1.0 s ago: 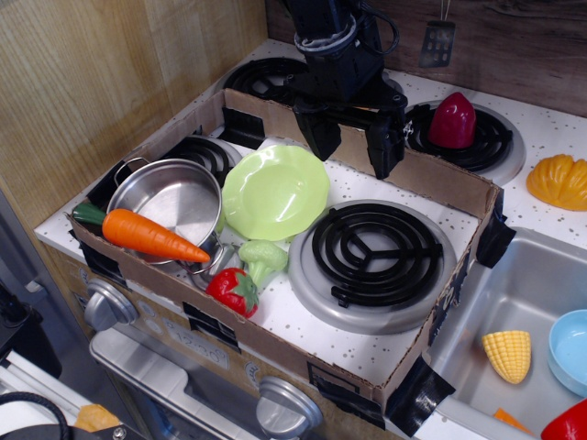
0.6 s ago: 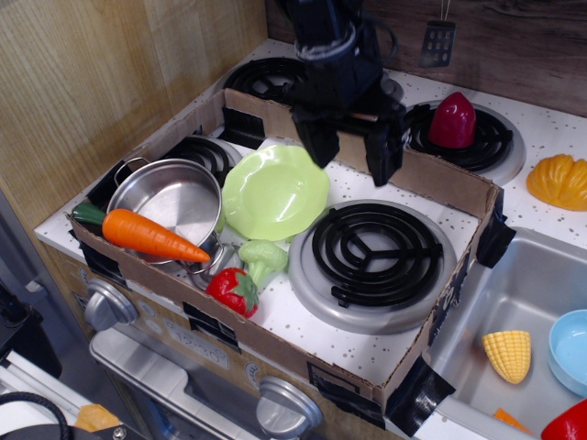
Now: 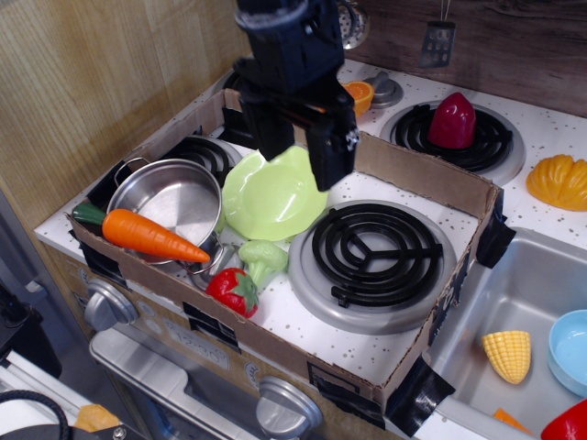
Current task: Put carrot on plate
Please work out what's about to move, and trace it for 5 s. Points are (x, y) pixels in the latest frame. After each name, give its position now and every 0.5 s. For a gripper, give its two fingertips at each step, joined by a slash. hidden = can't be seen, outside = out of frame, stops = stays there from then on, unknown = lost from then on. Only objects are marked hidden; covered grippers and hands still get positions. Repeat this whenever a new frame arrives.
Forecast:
orange toy carrot: (142, 234) (142, 234) (142, 234) (142, 234) (142, 234) (142, 236) (138, 237) (136, 220) (158, 170) (225, 144) (293, 118)
black robot gripper: (273, 159)/(328, 189) (215, 185)/(245, 213) (186, 196)/(186, 236) (180, 198)/(176, 238) (176, 209)/(169, 249) (163, 226)/(151, 265) (161, 235)/(152, 263) (163, 227)/(159, 247) (187, 179)/(183, 198) (252, 155)/(248, 174) (316, 131)/(313, 149)

